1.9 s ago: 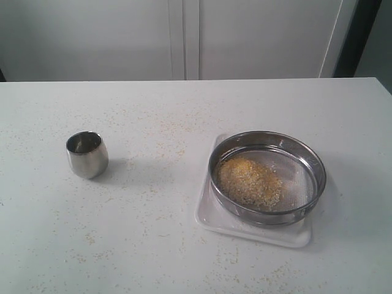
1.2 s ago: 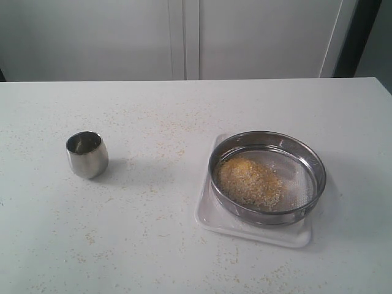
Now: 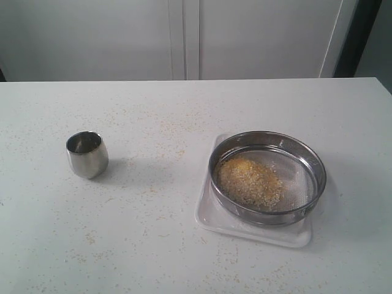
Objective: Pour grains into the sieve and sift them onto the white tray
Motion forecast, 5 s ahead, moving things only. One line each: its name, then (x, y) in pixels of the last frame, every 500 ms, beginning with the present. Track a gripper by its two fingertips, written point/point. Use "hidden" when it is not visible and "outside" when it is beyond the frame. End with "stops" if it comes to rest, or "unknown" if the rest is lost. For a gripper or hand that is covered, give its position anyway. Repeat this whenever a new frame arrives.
robot's right gripper: outside outside outside outside (377, 119)/(377, 119) (331, 148)/(331, 148) (317, 171)/(331, 172) (313, 185)/(329, 187) (316, 187)/(323, 188) (316, 181)/(319, 182) (315, 175)/(317, 175)

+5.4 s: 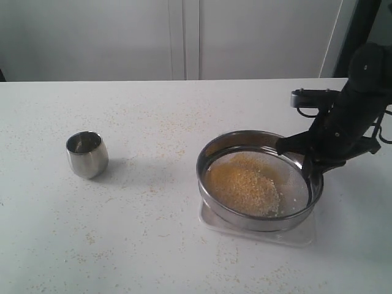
round metal sieve: (260, 181) (265, 168) (268, 174) (272, 164) (268, 172) (268, 176) (270, 177) (270, 175) (267, 170) (270, 163) (269, 163)
robot's right gripper: (305, 175)/(307, 175) (310, 168)/(312, 169) (317, 168)/(319, 168) (318, 173)/(320, 173) (314, 170)/(317, 170) (314, 177)/(317, 177) (320, 176)/(323, 176) (321, 171)/(324, 172) (312, 177)/(314, 177) (320, 169)/(323, 169) (315, 172)/(318, 173)

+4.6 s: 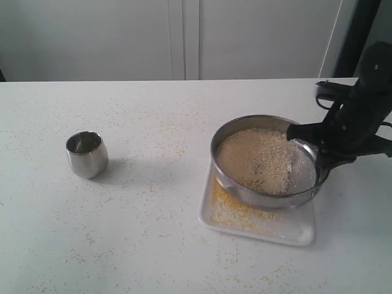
round metal sieve: (271, 162) (269, 163) (264, 179) (267, 174) (273, 167) (276, 162) (278, 157) (262, 160) (264, 157) stops
robot's right gripper: (318, 168)/(320, 169) (318, 174)/(320, 174) (316, 171)/(318, 171) (317, 179)/(320, 180) (321, 183)/(324, 184) (332, 179)/(335, 180) (310, 168)/(313, 168) (325, 169)/(328, 170) (318, 170)/(321, 170) (305, 162)/(308, 163) (316, 169)/(319, 170)

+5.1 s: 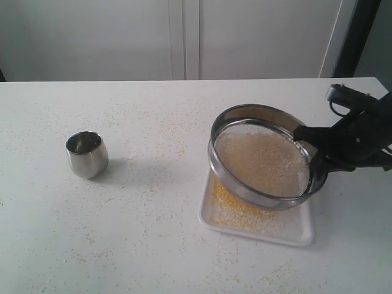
round metal sieve: (268, 157) (263, 163) (267, 166) (270, 169) (267, 175) (264, 182) (265, 170) (234, 177) (188, 192) (144, 213) (109, 226)
robot's right gripper: (310, 170)/(312, 171) (308, 165)/(310, 166) (311, 180)/(314, 181) (323, 171)/(326, 171) (319, 181)/(322, 181) (313, 180)/(315, 180) (314, 167)/(317, 167) (287, 161)/(290, 161) (239, 170)/(241, 169) (192, 180)/(194, 179) (160, 187)/(162, 186)

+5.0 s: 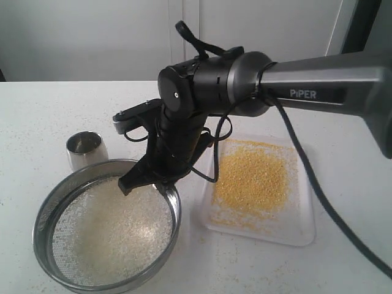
robot's right gripper: (159, 188)/(161, 186) (153, 190)/(155, 189) (159, 190)/(161, 189) (159, 197)/(163, 194) (154, 198)/(166, 191) (148, 185)/(165, 177) (149, 165)/(165, 160) (169, 174)/(169, 174) (186, 167)/(186, 167) (246, 154)/(246, 154) (291, 145)/(291, 145)

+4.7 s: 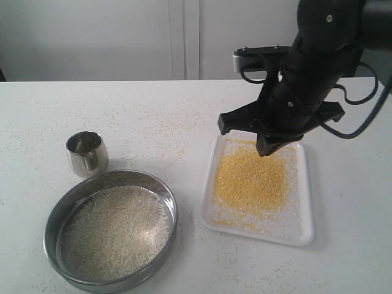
robot's right gripper: (261, 151)/(262, 151) (311, 139)/(311, 139) (363, 139)/(363, 139) outside outside outside outside outside outside outside outside

